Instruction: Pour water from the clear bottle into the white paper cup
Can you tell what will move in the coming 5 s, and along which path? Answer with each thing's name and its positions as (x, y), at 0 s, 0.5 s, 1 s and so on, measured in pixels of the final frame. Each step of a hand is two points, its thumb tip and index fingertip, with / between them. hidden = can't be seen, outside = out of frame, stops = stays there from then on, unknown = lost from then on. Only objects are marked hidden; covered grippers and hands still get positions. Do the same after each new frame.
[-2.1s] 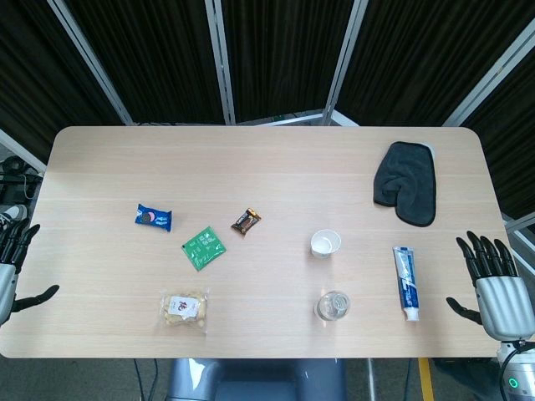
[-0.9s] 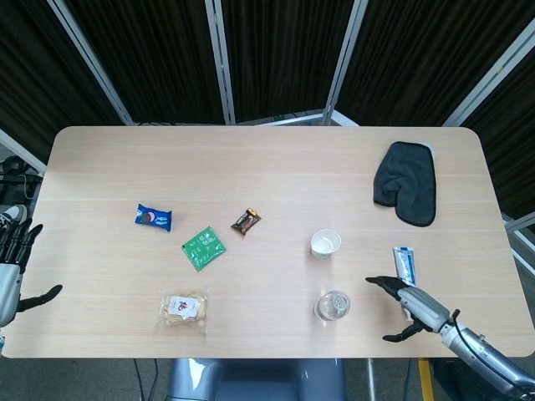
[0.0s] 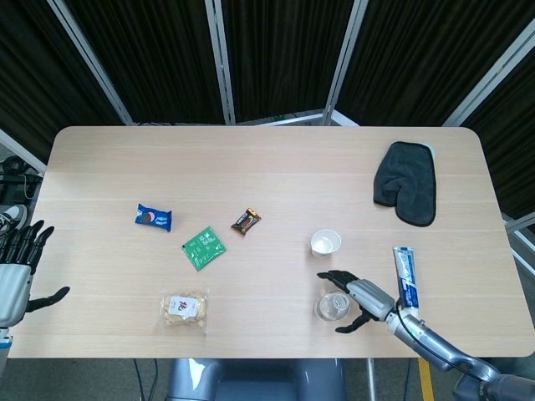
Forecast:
clear plastic bottle: (332, 306) (329, 310) (331, 300) (350, 280) (382, 253) (389, 243) (385, 238) (380, 231) (380, 226) stops
right robot hand: (336, 330)/(318, 274) (322, 329)/(304, 275) (319, 322)/(314, 297) (335, 301)/(334, 276) (368, 269)/(370, 242) (381, 256)/(383, 226) (386, 250)/(384, 218) (386, 243)/(382, 211) (386, 238)/(381, 206) (386, 236)/(380, 203) (386, 234)/(377, 202)

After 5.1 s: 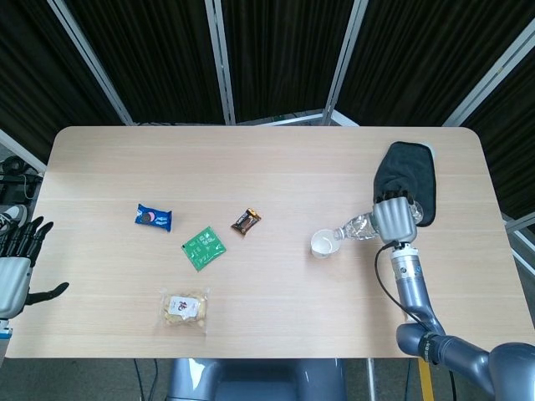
clear plastic bottle: (380, 222) (381, 222) (383, 221) (382, 222) (381, 224) (384, 239) (373, 280) (353, 305) (340, 307) stops
right robot hand: (385, 234)/(377, 201) (386, 234)/(377, 201) (387, 233)/(379, 201) (385, 235)/(380, 202) (377, 237)/(378, 206) (368, 254)/(372, 226) (358, 299)/(357, 274) (342, 325)/(337, 299) (332, 325)/(323, 296) (334, 326)/(319, 287) (346, 326)/(328, 274)

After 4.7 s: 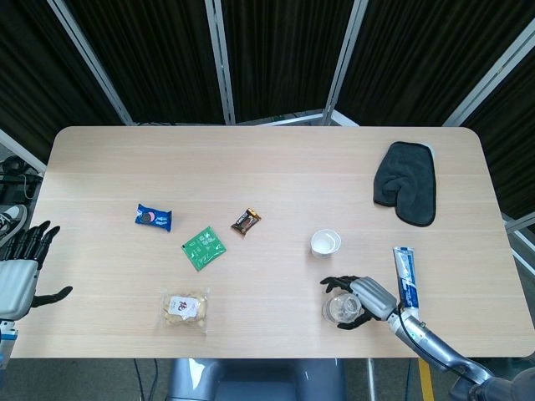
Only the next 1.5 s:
right robot hand: (338, 326)/(320, 282) (352, 327)/(334, 269) (400, 308)/(385, 253) (430, 301)/(430, 244)

